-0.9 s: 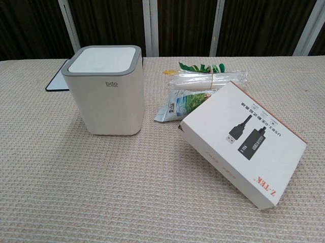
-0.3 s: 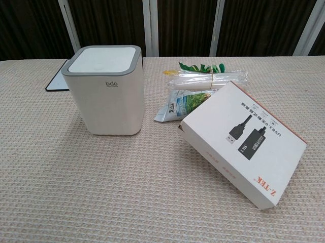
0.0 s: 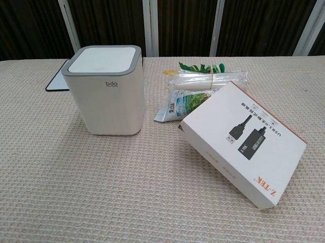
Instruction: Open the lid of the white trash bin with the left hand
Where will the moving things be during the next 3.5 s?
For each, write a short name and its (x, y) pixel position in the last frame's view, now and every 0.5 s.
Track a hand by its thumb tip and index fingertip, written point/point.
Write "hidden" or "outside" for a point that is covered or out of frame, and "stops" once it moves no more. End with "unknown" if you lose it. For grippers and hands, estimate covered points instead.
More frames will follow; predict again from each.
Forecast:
white trash bin lid: (103, 60) (103, 60) (103, 60) (103, 60) (103, 60) (103, 60) (102, 53) (100, 40)
left hand: outside outside outside outside (56, 55)/(80, 46) (67, 70)/(88, 62) (67, 65)/(89, 51) (65, 48)/(89, 25)

